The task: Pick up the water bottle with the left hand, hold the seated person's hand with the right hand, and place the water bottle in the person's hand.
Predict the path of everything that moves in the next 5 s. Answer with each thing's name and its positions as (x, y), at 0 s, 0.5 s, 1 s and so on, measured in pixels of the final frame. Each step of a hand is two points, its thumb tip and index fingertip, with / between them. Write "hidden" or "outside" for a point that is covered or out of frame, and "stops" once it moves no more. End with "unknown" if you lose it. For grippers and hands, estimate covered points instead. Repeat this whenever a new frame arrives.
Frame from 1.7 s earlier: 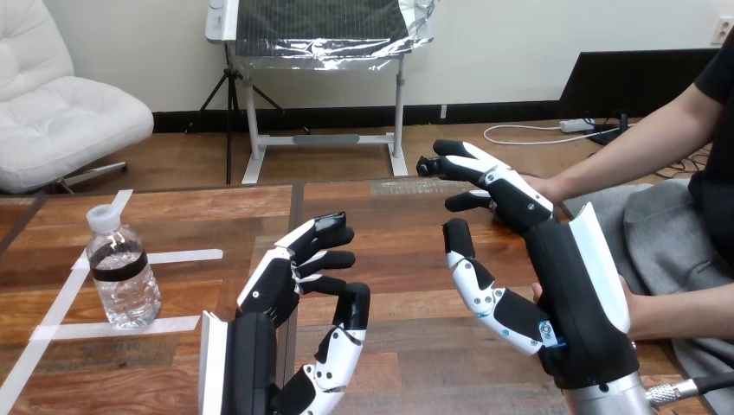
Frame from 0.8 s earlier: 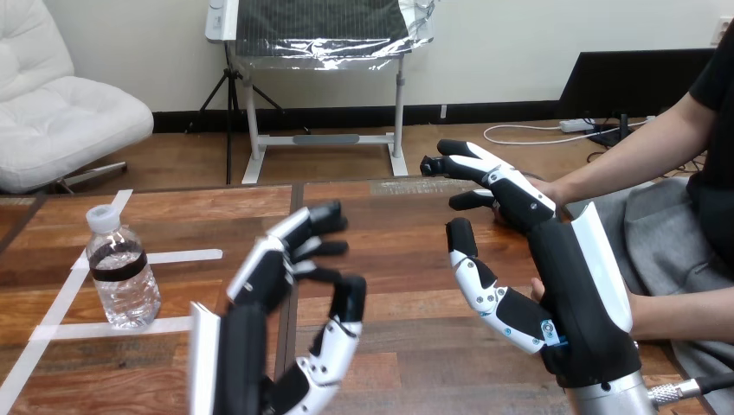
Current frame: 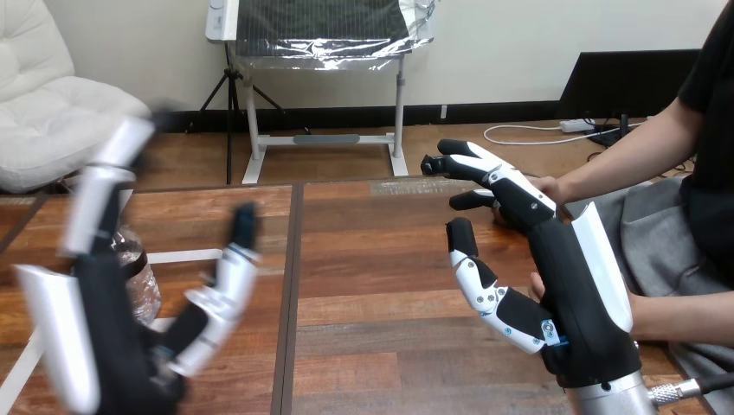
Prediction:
left robot hand: (247, 206)/(170, 111) (171, 180)/(58, 94) (124, 165)/(0, 89) (134, 175)/(5, 101) (153, 184)/(26, 112) (173, 192)/(51, 123) (187, 194)/(71, 130) (196, 191)/(88, 134) (201, 207)/(96, 152) (200, 214)/(99, 164) (201, 214)/(102, 165)
right robot hand: (458, 221)/(423, 166) (457, 221)/(423, 165) (456, 220)/(423, 163) (454, 216)/(420, 159) (453, 215)/(419, 159) (452, 215)/(419, 161) (449, 217)/(416, 166) (445, 221)/(411, 174) (442, 226)/(408, 182) (440, 233)/(405, 194) (441, 237)/(406, 200)
human hand on the left: (523, 203)/(500, 219) (525, 202)/(502, 220) (526, 202)/(503, 220) (526, 202)/(503, 221) (526, 201)/(503, 221) (526, 200)/(503, 221) (526, 198)/(505, 222) (526, 195)/(508, 222) (528, 191)/(514, 220) stops

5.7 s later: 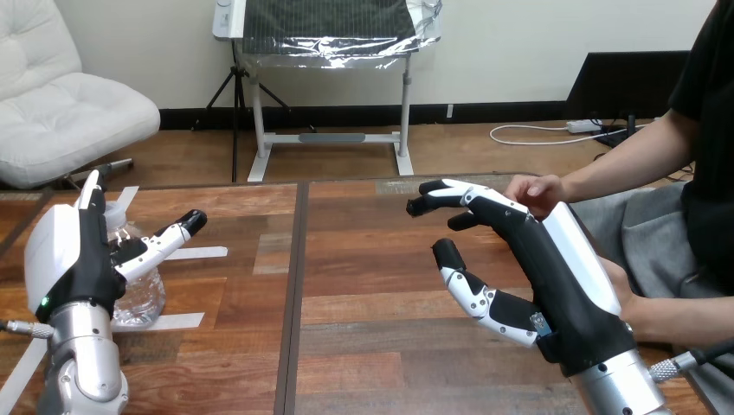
left robot hand: (202, 214)/(107, 166) (201, 214)/(107, 167) (201, 213)/(107, 168) (202, 213)/(108, 169) (203, 211)/(110, 167) (204, 210)/(105, 155) (202, 209)/(94, 131) (169, 198)/(91, 140) (164, 201)/(95, 151) (165, 197)/(97, 152) (167, 194)/(98, 152)
right robot hand: (442, 243)/(408, 209) (442, 244)/(409, 214) (442, 245)/(410, 219) stops

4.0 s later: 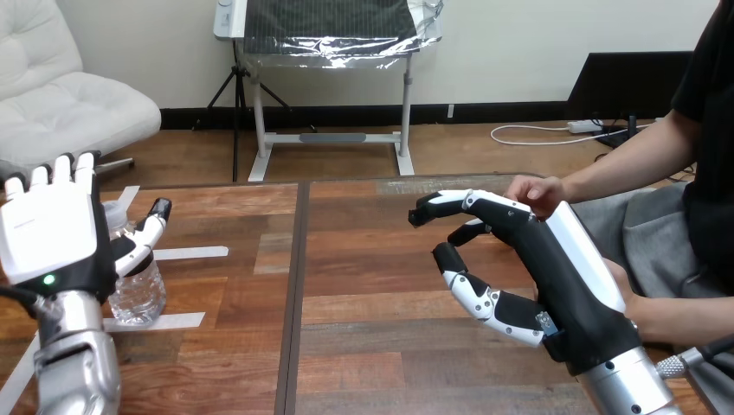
clear plastic water bottle: (128, 268) (128, 268) (128, 268) (128, 268) (128, 268) (128, 268) (128, 268) (128, 268) (133, 266) (138, 265) (149, 263)
left robot hand: (164, 201)/(95, 151) (165, 197)/(97, 152) (167, 194)/(98, 152) (168, 194)/(100, 156) (169, 199)/(103, 166) (171, 199)/(104, 169) (170, 197)/(104, 170) (171, 195)/(105, 171) (174, 193)/(110, 170) (180, 191)/(116, 168) (193, 188)/(133, 167)
right robot hand: (440, 245)/(411, 219) (439, 245)/(410, 219) (437, 245)/(409, 220) (437, 247)/(410, 222) (439, 250)/(413, 226) (439, 254)/(414, 229) (436, 260)/(413, 236) stops

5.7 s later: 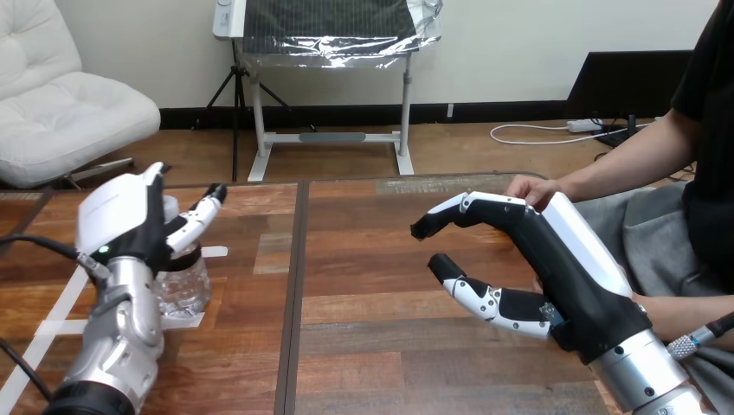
clear plastic water bottle: (177, 261) (185, 261) (192, 261) (195, 261) (196, 261) (197, 261) (197, 261) (193, 262) (182, 263) (171, 265) (166, 265)
left robot hand: (220, 187)/(167, 166) (235, 186)/(181, 163) (248, 189)/(195, 162) (254, 191)/(202, 162) (257, 191)/(205, 162) (259, 191)/(208, 163) (259, 191)/(208, 163) (252, 192)/(200, 164) (231, 195)/(176, 168) (211, 196)/(154, 171) (204, 197)/(146, 173)

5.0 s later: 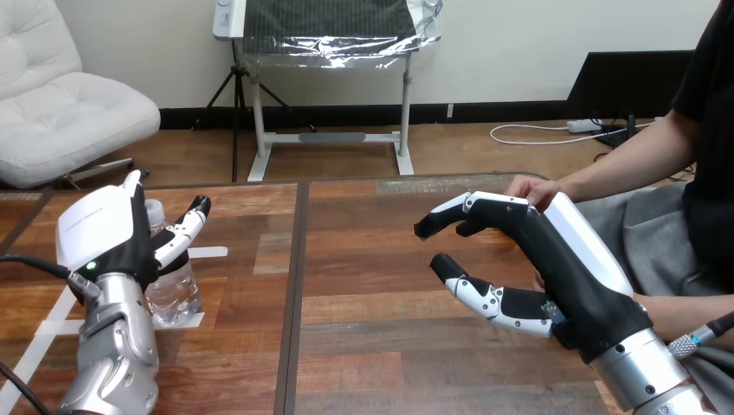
left robot hand: (204, 197)/(146, 173) (204, 197)/(146, 173) (206, 196)/(148, 172) (211, 195)/(155, 171) (215, 191)/(163, 172) (217, 194)/(172, 174) (213, 227)/(165, 188) (203, 250)/(161, 204) (196, 250)/(162, 216) stops

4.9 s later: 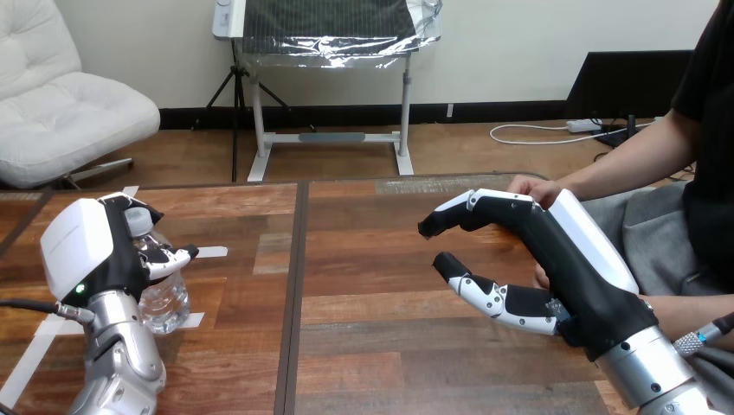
clear plastic water bottle: (156, 273) (159, 273) (173, 272) (199, 274) (227, 272) (250, 267) (267, 266) (276, 261) (283, 240) (287, 225) (288, 220)
left robot hand: (196, 250)/(163, 214) (201, 249)/(166, 214) (206, 238)/(171, 212) (226, 235)/(190, 214) (252, 232)/(218, 211) (274, 225)/(241, 204) (287, 220)/(256, 202) (296, 214)/(264, 196) (302, 194)/(268, 172) (306, 180)/(271, 155) (308, 174)/(273, 147)
right robot hand: (439, 257)/(421, 230) (439, 257)/(421, 230) (440, 257)/(422, 230) (440, 256)/(422, 230) (440, 257)/(422, 229) (440, 258)/(422, 230) (439, 261)/(423, 229) (442, 290)/(429, 235) (500, 315)/(485, 231) (549, 327)/(533, 223) (585, 319)/(569, 211)

